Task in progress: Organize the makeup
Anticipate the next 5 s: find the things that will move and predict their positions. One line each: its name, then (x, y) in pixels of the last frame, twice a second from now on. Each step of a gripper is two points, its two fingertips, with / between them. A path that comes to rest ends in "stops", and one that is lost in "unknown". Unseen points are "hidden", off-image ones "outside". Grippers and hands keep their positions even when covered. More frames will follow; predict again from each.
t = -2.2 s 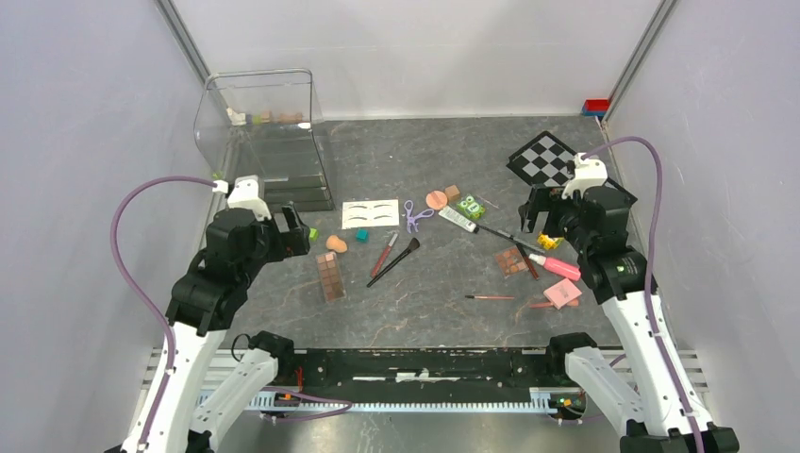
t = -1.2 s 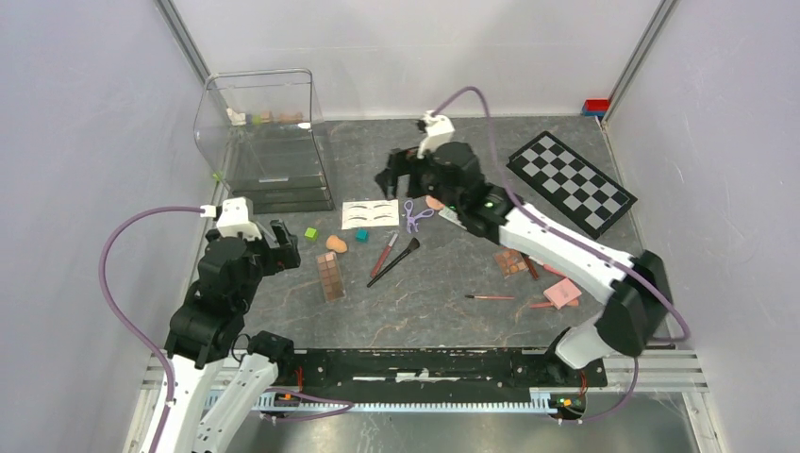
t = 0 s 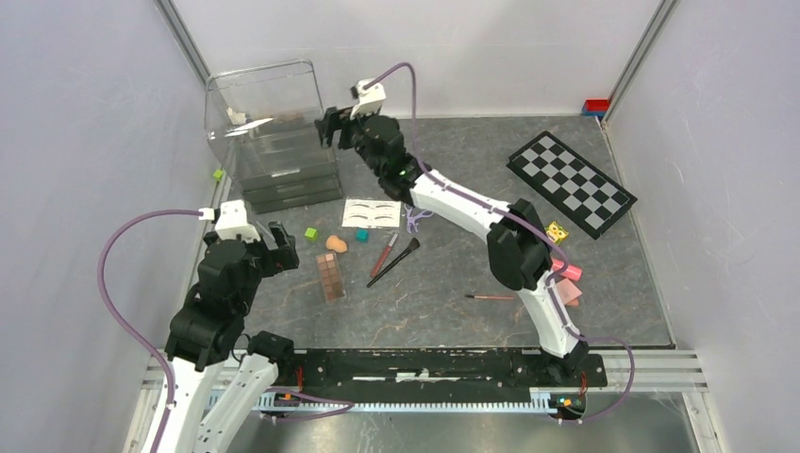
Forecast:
clear drawer organizer: (274, 135) (284, 130) (284, 130) (284, 130) (284, 130) (284, 130) (284, 130) (284, 130) (284, 130) (292, 129) (343, 131)
robot's left gripper: (251, 243)/(291, 236) (250, 196)/(291, 185) (223, 151)/(260, 128) (191, 152)/(223, 126) (196, 143)/(220, 123) (198, 154)/(220, 133) (200, 154)/(218, 135) (202, 145)/(225, 125) (209, 136)/(226, 120) (223, 113)/(224, 113) (289, 104)/(289, 104)
robot's right gripper: (319, 118)/(348, 110) (328, 104)/(356, 95) (350, 129)/(377, 115) (380, 147)/(408, 132) (398, 165)/(426, 150) (404, 174)/(432, 160) (408, 176)/(435, 162) (408, 178)/(435, 164) (410, 180)/(437, 166) (412, 180)/(439, 167) (422, 184)/(451, 171)

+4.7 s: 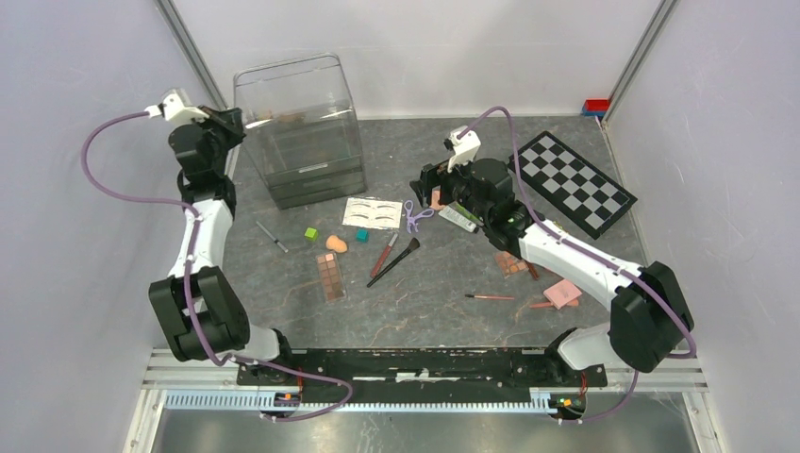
clear drawer organizer: (300, 129) (382, 133) (392, 132) (392, 122) stops
round peach powder puff: (436, 199) (446, 199) (453, 201) (453, 201) (454, 200) hidden hidden hidden hidden hidden hidden
robot's left gripper: (241, 109)/(241, 109) (323, 103)/(326, 102) (317, 127)/(341, 114) (296, 153)/(329, 144) (283, 184)/(320, 180) (273, 224)/(311, 220) (271, 243)/(309, 239) stops
robot's right gripper: (413, 182)/(440, 168) (436, 183)/(469, 173) (452, 180)/(487, 172) (435, 137)/(466, 129) (437, 142)/(467, 134) (435, 187)/(457, 188) (407, 186)/(420, 193) (405, 175)/(414, 183) (404, 175)/(410, 181) (406, 175)/(407, 176) (414, 189)/(415, 190)

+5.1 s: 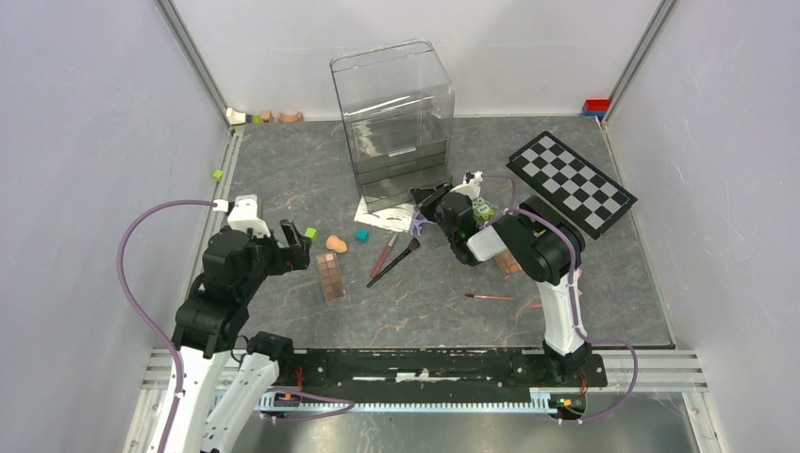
white eyebrow stencil card: (384, 214) (384, 214) (384, 214) (384, 214) (383, 214) (368, 230) (349, 250) (344, 255) stops
purple eyelash curler: (422, 220) (422, 220) (422, 220) (422, 221) (422, 222) hidden hidden hidden (474, 258) stops
small teal cube: (361, 234) (361, 234) (361, 234) (361, 234) (361, 234) (352, 247) (339, 264) stops
red lip gloss with silver cap: (384, 254) (384, 254) (384, 254) (384, 254) (384, 254) (372, 266) (356, 282) stops
robot's right gripper: (415, 190)/(416, 191) (405, 176)/(406, 177) (403, 177)/(411, 181) (397, 187)/(409, 189) (397, 197)/(407, 197) (370, 228)/(380, 226) (364, 244)/(374, 240) (387, 207)/(398, 207) (440, 229)/(453, 232) (433, 216)/(447, 217) (416, 208)/(428, 211)

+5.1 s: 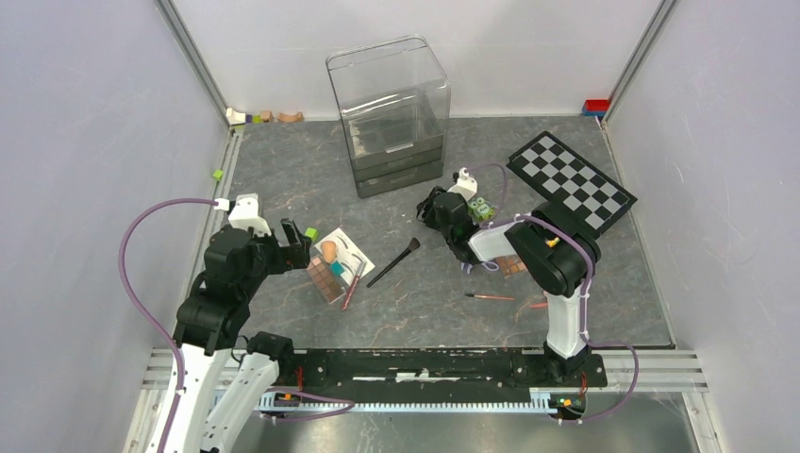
green patterned block: (480, 208) hidden hidden hidden (497, 205) (498, 206) (499, 206) hidden hidden hidden (509, 216)
robot's right gripper: (420, 204)/(432, 208) (450, 196)/(461, 203) (478, 201)/(490, 209) (431, 175)/(440, 178) (448, 181)/(460, 188) (433, 175)/(445, 181) (416, 176)/(425, 185) (406, 176)/(413, 184) (407, 175)/(408, 177) (412, 182)/(412, 182) (421, 200)/(421, 200)

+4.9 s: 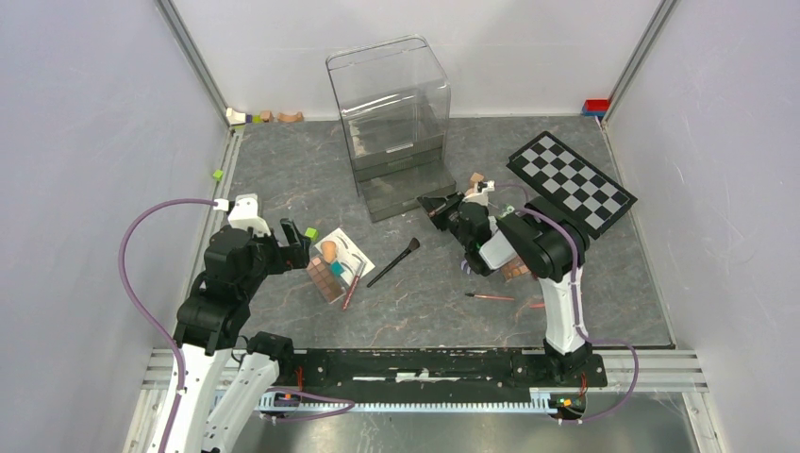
robot's right gripper: (420, 198)/(420, 198) (428, 212)/(428, 212) (428, 217)/(428, 217) (424, 213)/(424, 213) (421, 206)/(425, 211) (430, 199)/(446, 207) (458, 212)/(482, 215) (485, 231)/(514, 228) (480, 250)/(506, 246) (469, 259)/(492, 256) (463, 246)/(487, 261)

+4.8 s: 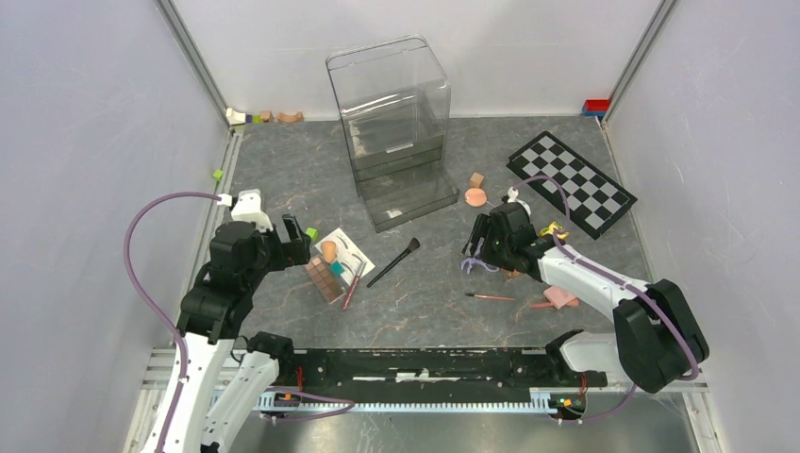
purple eyelash curler: (479, 260) (477, 259) (474, 254) (475, 244) hidden (418, 189) (418, 197) (418, 200) (418, 200) hidden hidden
robot's right gripper: (465, 251)/(489, 259) (462, 250)/(485, 266) (466, 253)/(481, 264) (469, 244)/(474, 247) (440, 201)/(446, 203) (411, 180)/(422, 185) (417, 184)/(431, 187) (395, 217)/(403, 204) (389, 257)/(381, 238) (397, 264)/(388, 251) (399, 267)/(393, 259)

